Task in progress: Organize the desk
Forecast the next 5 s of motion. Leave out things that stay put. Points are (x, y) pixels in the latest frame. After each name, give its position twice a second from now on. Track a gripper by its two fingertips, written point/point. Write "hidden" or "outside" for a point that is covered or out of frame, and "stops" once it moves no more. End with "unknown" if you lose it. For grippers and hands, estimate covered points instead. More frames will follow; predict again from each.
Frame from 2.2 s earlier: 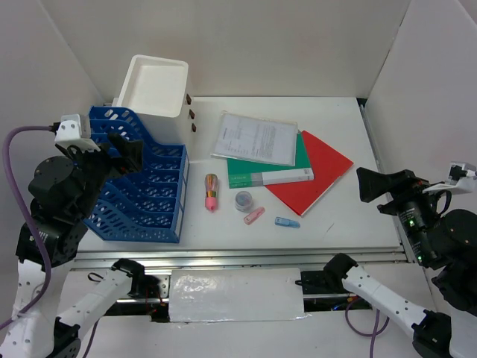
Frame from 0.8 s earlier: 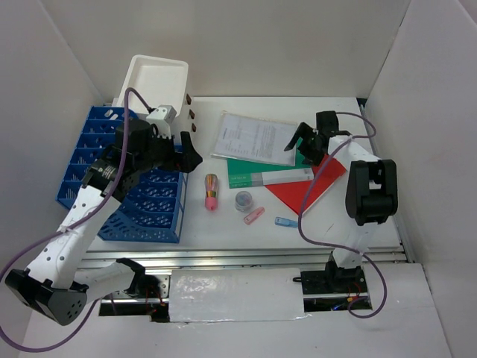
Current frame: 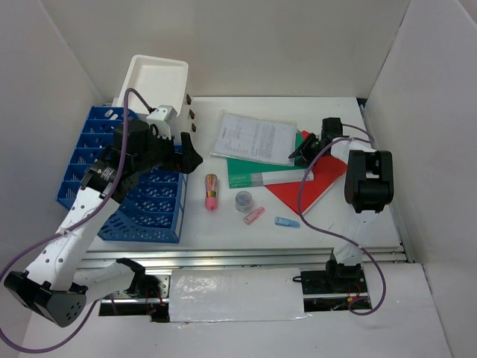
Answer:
clear document pouch: (254, 139) (253, 138) (251, 137) (257, 141) (261, 143) (261, 144) (261, 145) (265, 146) (266, 137) (265, 123) (263, 125)
robot's left gripper: (178, 153)/(202, 159) (178, 153)/(202, 159) (177, 153)/(201, 158) (185, 157)/(208, 150) (228, 172)/(247, 157) (240, 177)/(253, 158) (247, 165)/(256, 148) (255, 159)/(256, 159) (266, 112)/(266, 112) (251, 89)/(251, 89) (239, 121)/(239, 121)
robot's right gripper: (290, 156)/(295, 162) (293, 157)/(293, 158) (288, 159)/(288, 159) (295, 142)/(295, 142) (296, 140)/(296, 140) (293, 141)/(293, 141) (290, 144)/(290, 144) (288, 144)/(288, 144) (295, 143)/(308, 152) (293, 137)/(309, 139) (283, 144)/(289, 128)

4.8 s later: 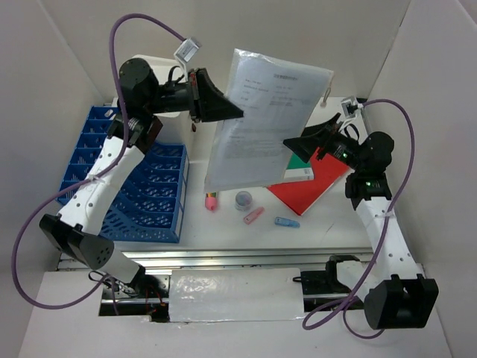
clear document pouch: (262, 121) (265, 130) (261, 102) (205, 101) (163, 100) (148, 101) (136, 102) (131, 112) (131, 122) (135, 133) (138, 142)
robot's left gripper: (243, 112)/(243, 112) (239, 121)/(239, 121) (183, 78)/(208, 77) (72, 158)/(102, 142) (72, 179)/(104, 166) (72, 190)/(101, 174) (75, 190)/(103, 175) (83, 188)/(112, 174) (90, 185)/(118, 174) (94, 183)/(123, 174) (94, 183)/(123, 174)
robot's right gripper: (285, 139)/(297, 129) (281, 147)/(279, 139) (270, 129)/(270, 129) (218, 114)/(218, 114) (184, 110)/(184, 110) (173, 112)/(173, 112) (158, 114)/(158, 114) (148, 123)/(148, 123) (150, 131)/(150, 131) (150, 144)/(154, 123) (209, 103)/(231, 101)

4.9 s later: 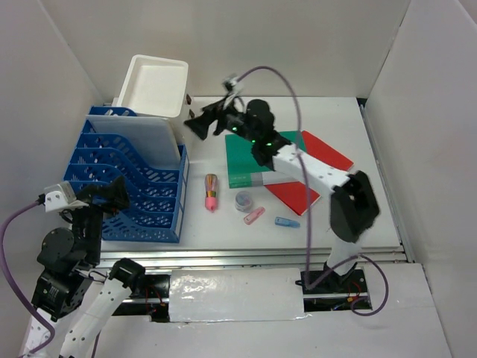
green folder: (268, 159) (268, 159) (268, 159) (268, 159) (268, 159) (268, 159) (269, 158) (272, 157) (276, 156) (279, 154) (278, 131)
robot's left gripper: (93, 183)/(122, 174) (104, 172)/(134, 164) (152, 154)/(180, 154) (183, 155)/(211, 159) (219, 150)/(242, 150) (216, 159)/(237, 156) (225, 171)/(243, 167) (232, 170)/(245, 166) (239, 171)/(249, 166) (246, 169)/(246, 169) (253, 141)/(253, 141)
robot's right gripper: (186, 120)/(203, 108) (294, 140)/(310, 154) (312, 149)/(329, 164) (311, 156)/(328, 169) (314, 145)/(332, 152) (307, 156)/(323, 156) (304, 160)/(319, 158) (304, 159)/(319, 158) (304, 159)/(318, 158) (304, 158)/(319, 158) (309, 153)/(322, 161)

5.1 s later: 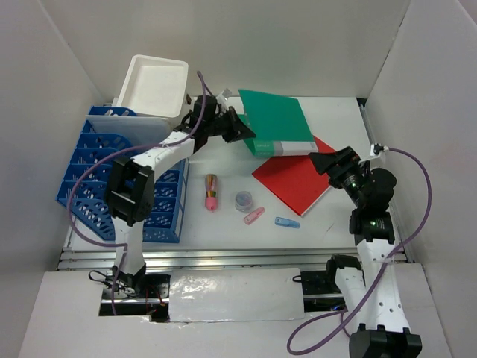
green folder: (277, 127) (281, 122) (286, 125) (291, 128) (294, 133) (294, 131) (270, 143) (225, 145) (178, 131) (146, 118) (134, 121)
robot's left gripper: (254, 135)/(254, 135) (266, 128)/(266, 128) (271, 128)/(271, 128) (282, 136)/(282, 136) (288, 147)/(288, 147) (251, 160)/(273, 160) (184, 135)/(212, 134) (117, 147)/(151, 144) (55, 186)/(86, 171) (61, 195)/(89, 179) (59, 193)/(86, 177)
robot's right gripper: (311, 152)/(324, 163) (312, 160)/(316, 177) (310, 156)/(309, 174) (308, 153)/(303, 172) (307, 150)/(306, 153) (308, 131)/(308, 133) (293, 142)/(295, 139) (252, 153)/(253, 147) (204, 133)/(204, 128) (175, 118)/(175, 113) (161, 116)/(161, 112)

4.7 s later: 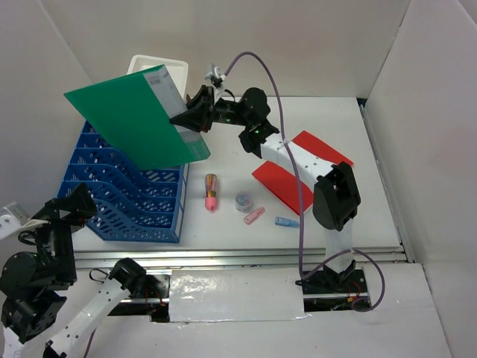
green folder: (140, 119) (131, 122) (121, 126) (121, 131) (123, 136) (125, 140) (124, 139) (121, 139) (118, 139) (117, 141) (118, 148)
robot's left gripper: (57, 197)/(84, 181) (59, 193)/(87, 177) (64, 190)/(92, 176) (69, 188)/(98, 176) (73, 187)/(103, 176) (76, 186)/(106, 177) (77, 186)/(107, 177) (77, 185)/(108, 177) (79, 185)/(109, 177) (86, 182)/(117, 176) (91, 182)/(122, 177)
robot's right gripper: (169, 120)/(169, 116) (156, 117)/(156, 113) (147, 130)/(148, 126) (147, 131)/(148, 127) (148, 137)/(148, 134) (150, 145)/(150, 141) (149, 146)/(149, 143) (148, 145)/(148, 142) (140, 135)/(140, 132) (141, 144)/(141, 141) (149, 158)/(150, 138)

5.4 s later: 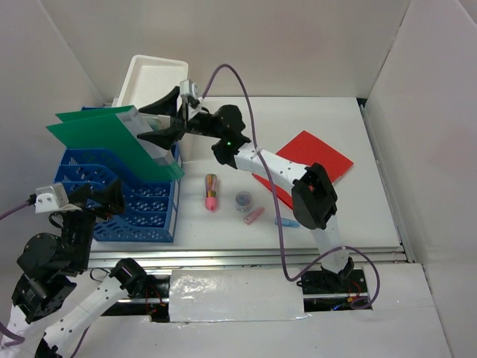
green folder: (119, 148) (119, 146) (119, 148) (119, 149) (113, 146) (113, 149) (120, 154) (125, 160) stops
robot's left gripper: (90, 183)/(120, 177) (89, 183)/(119, 177) (86, 184)/(116, 178) (85, 185)/(115, 178) (85, 185)/(115, 179) (86, 186)/(116, 179) (87, 186)/(117, 179) (87, 186)/(117, 180) (95, 175)/(127, 169) (157, 154)/(187, 155) (235, 154)/(258, 158)
robot's right gripper: (137, 136)/(138, 111) (128, 126)/(132, 103) (133, 124)/(133, 124) (141, 130)/(141, 130) (138, 124)/(138, 124) (140, 128)/(140, 128) (141, 127)/(141, 127) (146, 147)/(141, 121) (170, 102)/(185, 83) (293, 141)/(312, 154) (345, 159)/(359, 177)

